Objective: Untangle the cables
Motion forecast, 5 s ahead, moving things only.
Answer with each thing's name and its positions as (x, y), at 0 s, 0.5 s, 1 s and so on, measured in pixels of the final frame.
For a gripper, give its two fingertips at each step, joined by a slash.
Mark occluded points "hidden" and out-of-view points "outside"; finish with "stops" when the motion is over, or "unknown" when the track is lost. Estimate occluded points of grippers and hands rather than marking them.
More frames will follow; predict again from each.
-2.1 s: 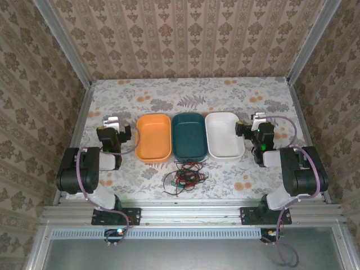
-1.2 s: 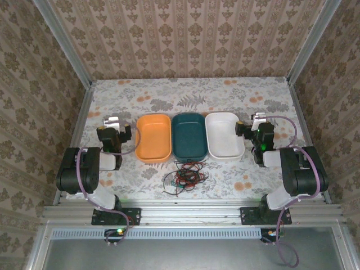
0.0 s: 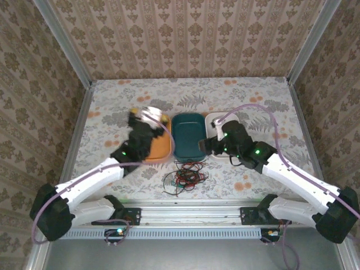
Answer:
orange tray: (154, 138) (154, 138) (154, 138) (154, 138) (155, 136) (154, 127) (156, 124) stops
teal tray: (190, 137) (190, 137) (190, 137) (190, 137) (190, 136) (188, 128) (190, 123) (192, 125) (194, 126) stops
white tray: (224, 135) (224, 135) (224, 135) (224, 135) (225, 133) (223, 127) (225, 122) (226, 122) (227, 122) stops
robot's left gripper: (137, 110)/(160, 115) (154, 135)/(174, 145) (152, 126)/(171, 127) (163, 133)/(177, 134) (171, 129)/(176, 129) (170, 120)/(173, 119) (163, 123)/(176, 122) (161, 125)/(180, 132) (175, 153)/(188, 166) (175, 157)/(186, 169) (175, 158)/(186, 169)
robot's right gripper: (202, 142)/(217, 136) (198, 154)/(213, 149) (202, 136)/(213, 134) (205, 137)/(211, 136) (207, 134)/(208, 134) (205, 126)/(206, 126) (206, 123)/(217, 122) (214, 126)/(227, 125) (192, 165)/(199, 161) (200, 185)/(207, 181) (199, 187)/(205, 183)

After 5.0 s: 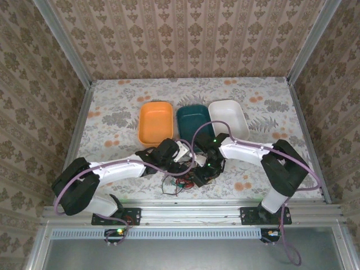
black cable: (190, 173) (191, 174) (195, 171) (200, 165) (203, 162) (206, 159) (210, 153) (214, 145) (219, 138) (220, 139) (219, 141)
black cable: (181, 178) (181, 179) (185, 178) (193, 174) (197, 173) stops
red cable: (188, 175) (189, 175) (193, 173) (201, 167) (205, 164) (208, 164) (212, 161) (215, 157) (219, 154) stops
green cable: (183, 180) (184, 181) (189, 180) (200, 177) (205, 174) (206, 173) (209, 171) (213, 168) (216, 168) stops
robot's left gripper: (175, 158)/(186, 169) (175, 158)/(186, 169) (181, 153)/(191, 164) (177, 157)/(188, 169) (182, 155)/(193, 171) (201, 148)/(208, 161) (205, 154)/(205, 154) (203, 154)/(203, 154) (199, 158)/(199, 158) (195, 153)/(199, 158) (220, 136)/(227, 150)
robot's right gripper: (199, 187)/(205, 183) (198, 184)/(203, 182) (205, 175)/(206, 175) (205, 151)/(206, 150) (204, 147)/(205, 147) (209, 148)/(209, 148) (218, 139)/(218, 139) (229, 127)/(230, 127) (248, 114)/(249, 114) (244, 119)/(244, 119) (239, 122)/(239, 122)

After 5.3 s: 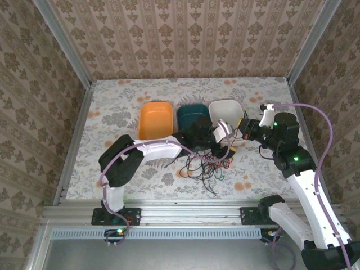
black cable: (219, 143) (219, 143) (219, 143) (220, 131) (221, 119) (223, 107) (222, 100) (222, 94) (222, 87) (196, 115) (187, 116)
black cable: (199, 171) (197, 173) (196, 175) (195, 175) (194, 176) stops
red cable: (221, 157) (215, 157) (209, 157) (207, 159) (204, 160) stops
green cable: (217, 170) (215, 171) (213, 171) (211, 172) (209, 173) stops
robot's left gripper: (231, 138)/(236, 151) (225, 139)/(225, 139) (198, 151)/(198, 151) (188, 157)/(188, 157) (185, 160)/(186, 161) stops
robot's right gripper: (239, 121)/(240, 121) (244, 122)/(244, 123) (252, 125)/(252, 125) (250, 107)/(250, 107) (250, 65)/(251, 65) (259, 34)/(260, 34) (282, 8)/(282, 7) outside (251, 27)/(251, 27) (211, 84)/(212, 84) (192, 114)/(192, 114)

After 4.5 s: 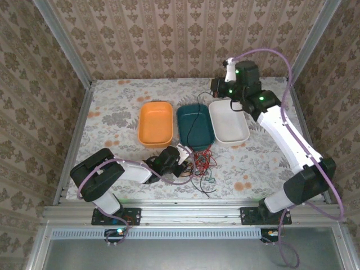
black cable: (196, 115) (187, 116) (188, 121) (187, 129) (187, 130) (187, 130) (188, 131) (188, 131) (188, 131) (188, 130) (192, 124)
red cable: (201, 161) (201, 161) (197, 163) stops
robot's left gripper: (185, 161)/(185, 161) (185, 161)/(185, 161) (179, 164)/(180, 164) stops
robot's right gripper: (212, 83)/(212, 83) (192, 114)/(192, 114) (189, 127)/(190, 127) (191, 125)/(198, 127) (185, 145)/(192, 143) (182, 157)/(189, 154) (181, 160)/(188, 156) (182, 159)/(187, 156) (184, 159)/(185, 158) (181, 153)/(181, 153) (185, 120)/(186, 119)

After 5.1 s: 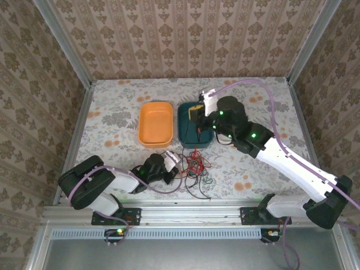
black cable: (192, 123) (195, 122) (197, 121) (199, 121) (201, 123) (203, 124) (204, 121) (206, 124) (204, 127) (200, 129) (197, 130)
robot's right gripper: (190, 110)/(191, 110) (193, 88)/(194, 88) (185, 93)/(185, 93) (198, 95)/(199, 96) (196, 103)/(196, 103) (203, 96)/(203, 96) (198, 97)/(198, 97) (204, 102)/(204, 102) (204, 115)/(204, 115) (203, 115)/(203, 115) (196, 114)/(204, 110)

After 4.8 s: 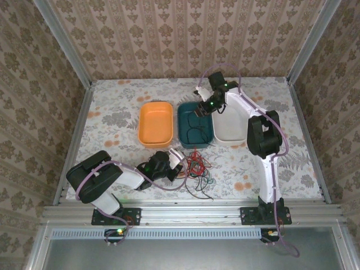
black cable: (197, 130) (197, 130) (197, 130) (197, 130) (195, 128) (194, 126) (190, 125) (183, 121) (189, 125) (192, 128) (192, 129)
black cable: (190, 178) (190, 178) (190, 178) (190, 178) (190, 178) (190, 178) (190, 178) (190, 178) (192, 178) (161, 171) (160, 171)
red cable: (196, 165) (196, 165) (196, 165) (196, 165) (196, 165) (196, 165) (196, 165) (196, 165) (196, 165) (165, 155) (170, 160)
green cable: (205, 176) (205, 176) (205, 176) (205, 176) (205, 176) (205, 176) (205, 176) (205, 176) (205, 176) (162, 164) (159, 165)
robot's left gripper: (182, 164)/(182, 164) (182, 163)/(183, 164) (183, 163)/(183, 164) (183, 163)/(183, 163) (183, 163)/(183, 163) (183, 163)/(183, 163) (183, 163)/(183, 163) (183, 163)/(183, 163) (179, 152)/(179, 153) (166, 134)/(166, 134) (162, 134)/(172, 138)
robot's right gripper: (197, 114)/(200, 112) (202, 111)/(210, 106) (206, 141)/(215, 136) (210, 148)/(217, 144) (208, 137)/(208, 137) (194, 135)/(195, 135) (182, 131)/(182, 131) (161, 116)/(161, 116) (179, 119)/(179, 119) (186, 131)/(187, 131) (188, 137)/(188, 137)

